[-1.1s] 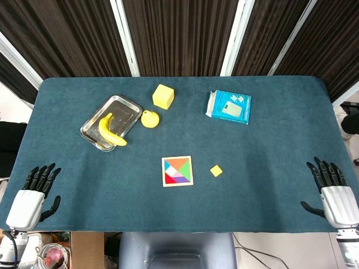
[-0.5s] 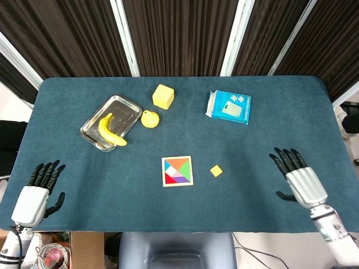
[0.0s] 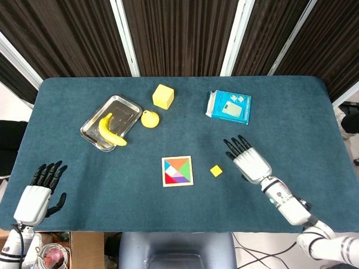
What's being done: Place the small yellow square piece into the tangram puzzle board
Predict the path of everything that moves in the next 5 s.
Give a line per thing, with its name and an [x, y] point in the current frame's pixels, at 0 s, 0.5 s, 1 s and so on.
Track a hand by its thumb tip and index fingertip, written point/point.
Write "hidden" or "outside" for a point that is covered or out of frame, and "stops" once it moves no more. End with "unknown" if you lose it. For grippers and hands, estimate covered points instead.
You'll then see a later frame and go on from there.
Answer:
small yellow square piece: [216, 171] [216, 171] [216, 171] [216, 171] [213, 169] [194, 166] [171, 170] [171, 170] hidden hidden hidden
left robot hand: [65, 193]/[67, 166] [62, 192]/[64, 165] [60, 193]/[61, 165] [58, 194]/[59, 166] [59, 193]/[61, 165] [59, 192]/[60, 164] [54, 192]/[55, 164] stops
right robot hand: [242, 176]/[227, 153] [224, 174]/[214, 159] [217, 176]/[207, 162] [217, 175]/[207, 163] [214, 174]/[204, 162] [195, 170]/[185, 159] [174, 173]/[165, 162] [171, 173]/[161, 163] stops

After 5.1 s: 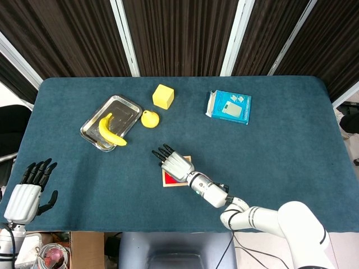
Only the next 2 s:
robot's right hand: [163, 161] [165, 161] [166, 161] [168, 162] [187, 160]

